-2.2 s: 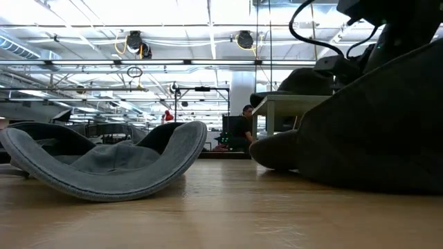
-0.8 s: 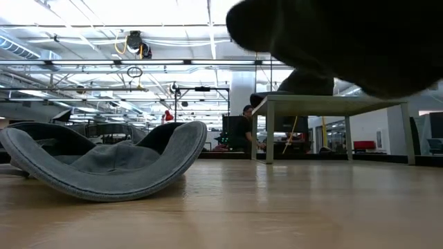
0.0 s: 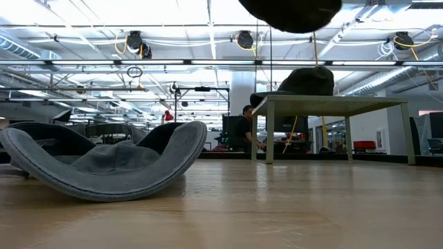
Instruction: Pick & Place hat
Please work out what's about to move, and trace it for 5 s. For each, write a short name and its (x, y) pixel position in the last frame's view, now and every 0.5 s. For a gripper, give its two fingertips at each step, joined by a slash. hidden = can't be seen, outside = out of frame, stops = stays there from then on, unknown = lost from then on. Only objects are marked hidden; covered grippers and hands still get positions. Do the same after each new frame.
dark olive baseball cap: (291, 8) (261, 8) (258, 7) (257, 8) (255, 7) (253, 5) (238, 3) hidden hidden hidden hidden

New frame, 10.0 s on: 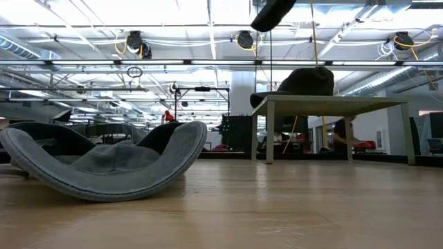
dark olive baseball cap: (274, 10) (293, 17) (289, 27) (281, 38) (273, 48) (278, 54) (283, 60) (289, 70) (293, 79) stops
robot's right gripper: outside outside outside (267, 9)/(267, 9) (266, 19)/(266, 19) (280, 35)/(280, 35) (288, 45)/(288, 45) (287, 46)/(287, 46) (302, 78)/(302, 78) (300, 74)/(302, 75) (305, 56)/(314, 59)

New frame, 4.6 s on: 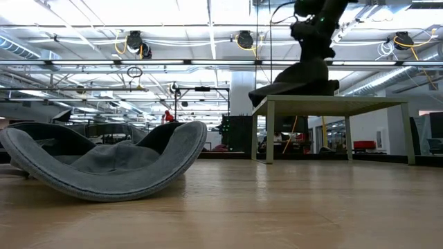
gray baseball cap: (104, 161) (104, 161) (104, 161) (104, 161) (104, 161) (104, 161) (104, 161) (104, 161) (104, 161) (104, 161) (113, 153)
robot's left gripper: outside outside outside outside outside outside outside outside outside (202, 44)/(170, 33) (195, 127)/(159, 117)
robot's right gripper: (301, 69)/(304, 72) (301, 54)/(310, 57) (312, 71)/(320, 72) (319, 61)/(325, 61) (305, 9)/(310, 19) outside outside outside outside outside outside

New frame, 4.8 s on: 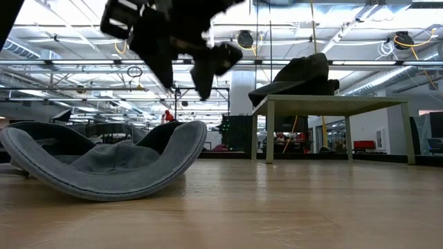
gray baseball cap: (104, 161) (127, 141) (150, 120) (173, 100) (193, 43) (198, 10) hidden hidden hidden hidden hidden
robot's left gripper: (200, 92)/(165, 81) (160, 143)/(129, 131) (150, 134)/(148, 133) (190, 62)/(189, 62) (196, 7)/(196, 7) outside outside outside outside outside outside

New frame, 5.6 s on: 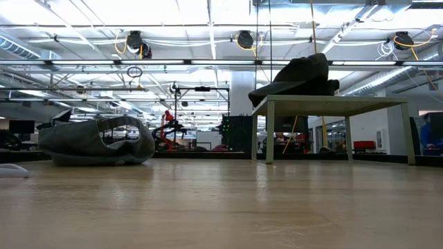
gray baseball cap: hidden hidden hidden hidden hidden hidden (216, 2) (209, 4) (204, 6) (204, 6) (211, 6)

